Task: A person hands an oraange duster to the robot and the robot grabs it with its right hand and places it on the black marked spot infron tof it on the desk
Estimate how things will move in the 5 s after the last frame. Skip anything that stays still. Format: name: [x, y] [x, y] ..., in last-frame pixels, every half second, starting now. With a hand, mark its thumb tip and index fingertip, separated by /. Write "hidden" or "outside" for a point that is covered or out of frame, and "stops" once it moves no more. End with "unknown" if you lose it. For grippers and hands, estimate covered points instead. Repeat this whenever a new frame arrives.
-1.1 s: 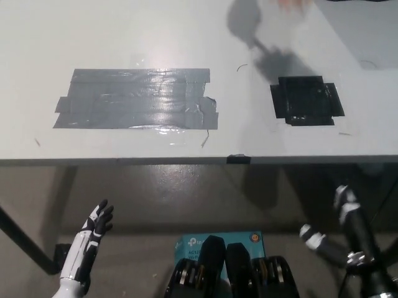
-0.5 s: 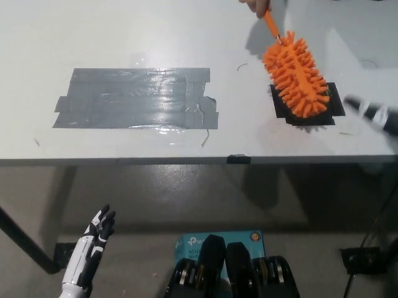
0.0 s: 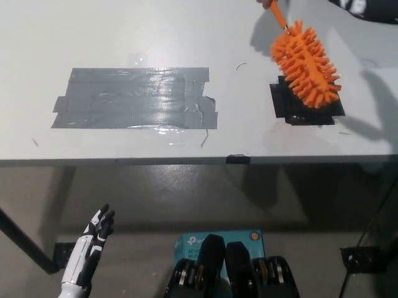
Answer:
orange duster: [303, 58] [311, 53] [310, 63] [311, 71] [325, 36] [338, 16] [346, 16] [344, 43] [330, 82] stops
left robot hand: [113, 212]/[107, 204] [113, 211]/[107, 203] [112, 215]/[106, 203] [112, 225]/[105, 204] [111, 223]/[104, 201] [110, 220]/[103, 197] [109, 215]/[102, 191] [114, 210]/[103, 185] [118, 209]/[103, 183] [114, 199]/[103, 179] [110, 185]/[106, 173]
right robot hand: [328, 0]/[367, 0] [289, 50]/[317, 11] [292, 86]/[306, 49] [298, 89]/[307, 63] [308, 39]/[325, 22] [318, 15]/[337, 0] [328, 19]/[345, 0] [329, 57]/[342, 32] [309, 35]/[320, 0] [306, 35]/[327, 0] [318, 67]/[343, 16]
human hand: [274, 0]/[266, 7] [280, 0]/[272, 1] [286, 3]/[277, 9] [288, 12]/[279, 22] outside outside outside outside outside outside outside

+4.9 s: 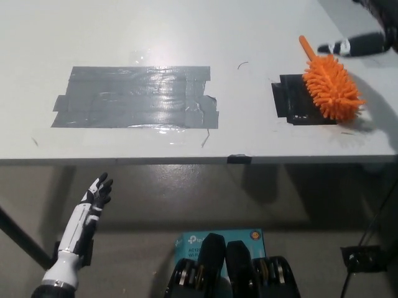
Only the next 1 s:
orange duster: [330, 83] [328, 83] [322, 84]
left robot hand: [110, 185]/[106, 173] [112, 186]/[108, 174] [117, 204]/[113, 191]
right robot hand: [318, 50]/[345, 0] [321, 137]/[333, 79] [290, 218]/[315, 157]

